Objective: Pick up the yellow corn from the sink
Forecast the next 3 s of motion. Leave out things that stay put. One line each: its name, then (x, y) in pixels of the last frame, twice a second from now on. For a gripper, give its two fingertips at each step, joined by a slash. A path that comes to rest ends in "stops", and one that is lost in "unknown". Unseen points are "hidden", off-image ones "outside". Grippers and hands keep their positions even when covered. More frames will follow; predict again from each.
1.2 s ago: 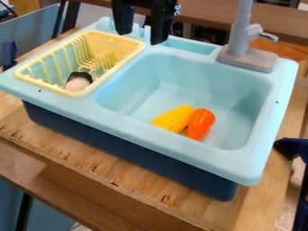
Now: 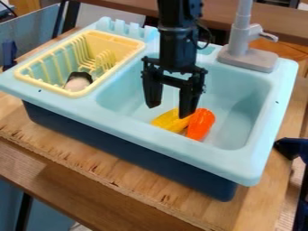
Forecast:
yellow corn: (172, 120) (170, 120) (164, 119) (158, 116) (150, 100) (151, 100) (149, 105)
orange carrot: (199, 125) (199, 125) (202, 126) (206, 128) (211, 130) (214, 131) (211, 130)
black robot gripper: (154, 106)/(185, 117) (147, 115)/(179, 128) (146, 120)/(174, 131) (145, 119)/(169, 129) (140, 104)/(163, 113) (140, 104)/(163, 112) (139, 108)/(161, 117)

